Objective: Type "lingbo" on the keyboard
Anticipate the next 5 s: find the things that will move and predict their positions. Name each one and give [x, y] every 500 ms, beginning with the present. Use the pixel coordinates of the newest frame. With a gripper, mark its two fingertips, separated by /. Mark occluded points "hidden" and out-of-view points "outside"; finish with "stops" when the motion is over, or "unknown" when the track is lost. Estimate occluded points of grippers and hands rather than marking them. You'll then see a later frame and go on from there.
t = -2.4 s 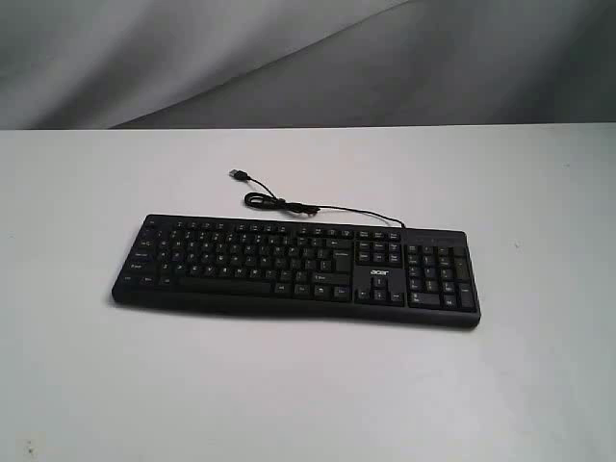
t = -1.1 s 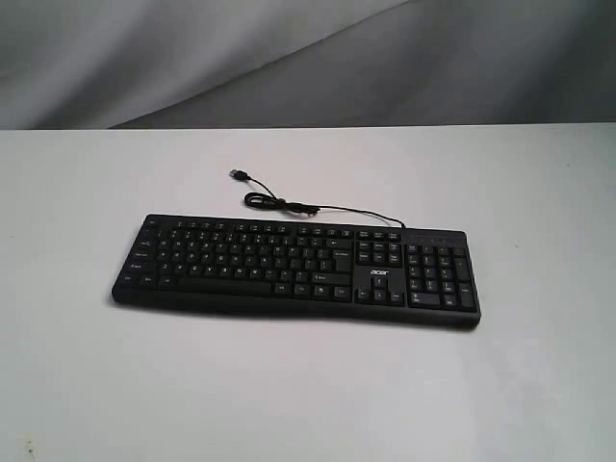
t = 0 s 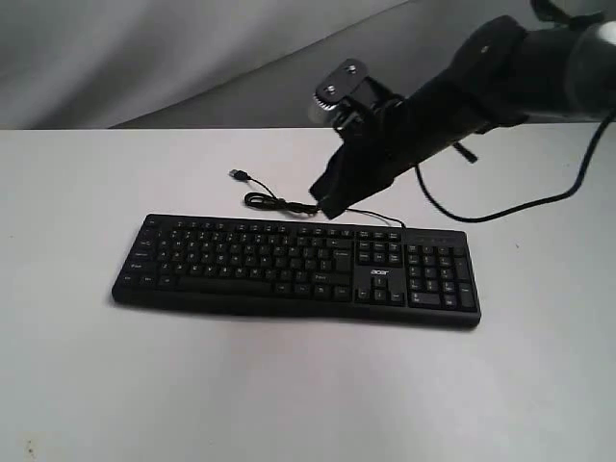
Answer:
robot's right gripper: [314, 195]/[314, 195] [257, 260]/[257, 260] [265, 245]/[265, 245] [273, 255]/[273, 255] [275, 260]/[275, 260] [276, 257]/[276, 257] [275, 254]/[275, 254] [255, 229]/[255, 229] [255, 242]/[255, 242] [258, 249]/[258, 249] [242, 254]/[242, 254]

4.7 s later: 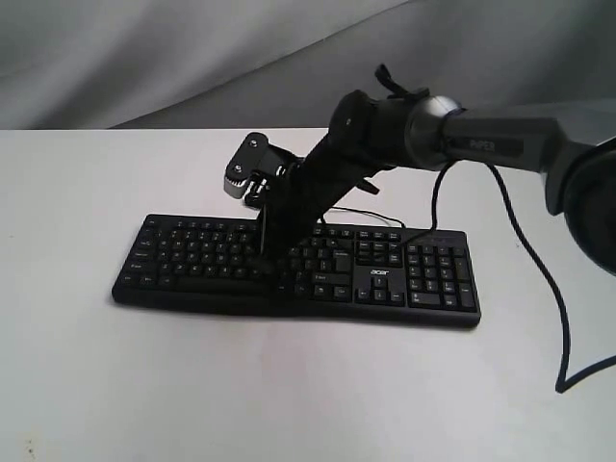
robot's right gripper: [256, 246]/[256, 246] [235, 261]/[235, 261] [234, 265]/[234, 265] [234, 268]/[234, 268] [233, 270]/[233, 270] [221, 243]/[221, 243] [214, 244]/[214, 244] [214, 252]/[214, 252] [214, 257]/[214, 257] [221, 260]/[221, 260] [216, 264]/[216, 264]

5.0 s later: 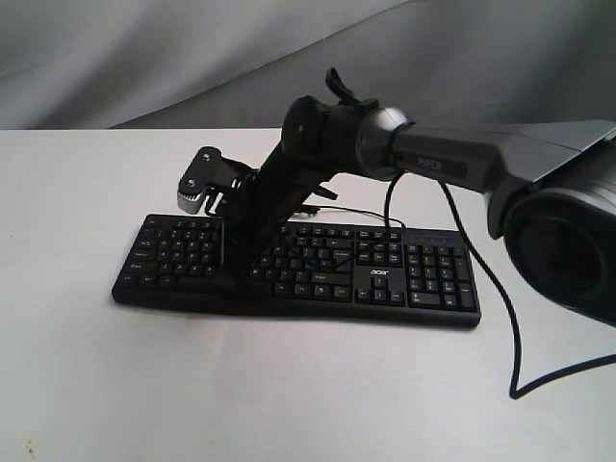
robot's right gripper: [216, 264]/[216, 264] [218, 267]/[218, 267] [220, 266]/[220, 266] [253, 237]/[253, 237] [270, 239]/[270, 239] [270, 245]/[270, 245] [273, 247]/[273, 247] [274, 251]/[274, 251] [277, 159]/[277, 159] outside outside

